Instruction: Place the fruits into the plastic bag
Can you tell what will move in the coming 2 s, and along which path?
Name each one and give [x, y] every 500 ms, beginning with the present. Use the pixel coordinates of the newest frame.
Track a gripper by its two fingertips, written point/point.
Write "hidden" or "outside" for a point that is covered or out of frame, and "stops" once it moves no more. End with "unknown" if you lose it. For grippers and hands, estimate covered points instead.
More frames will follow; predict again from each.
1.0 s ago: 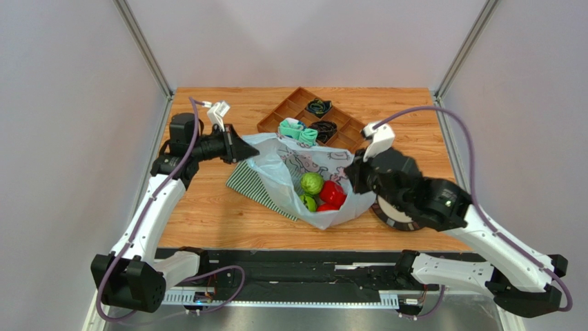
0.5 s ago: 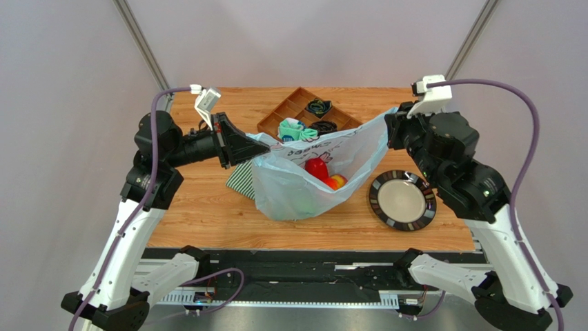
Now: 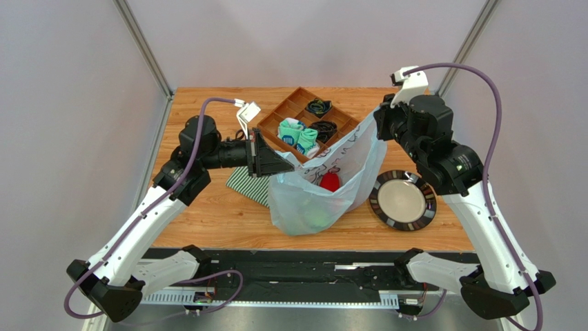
light blue plastic bag: [327, 182] [333, 185] [334, 190] stops
bumpy green fruit: [316, 216] [331, 219] [331, 225] stops
robot's left gripper: [295, 167]/[295, 167] [303, 173]/[303, 173] [290, 169]/[301, 179] [256, 142]/[274, 149] [213, 139]/[238, 145]
robot's right gripper: [377, 113]/[377, 113] [384, 110]/[384, 110] [367, 116]/[398, 112] [386, 114]/[418, 115] [412, 135]/[445, 144]

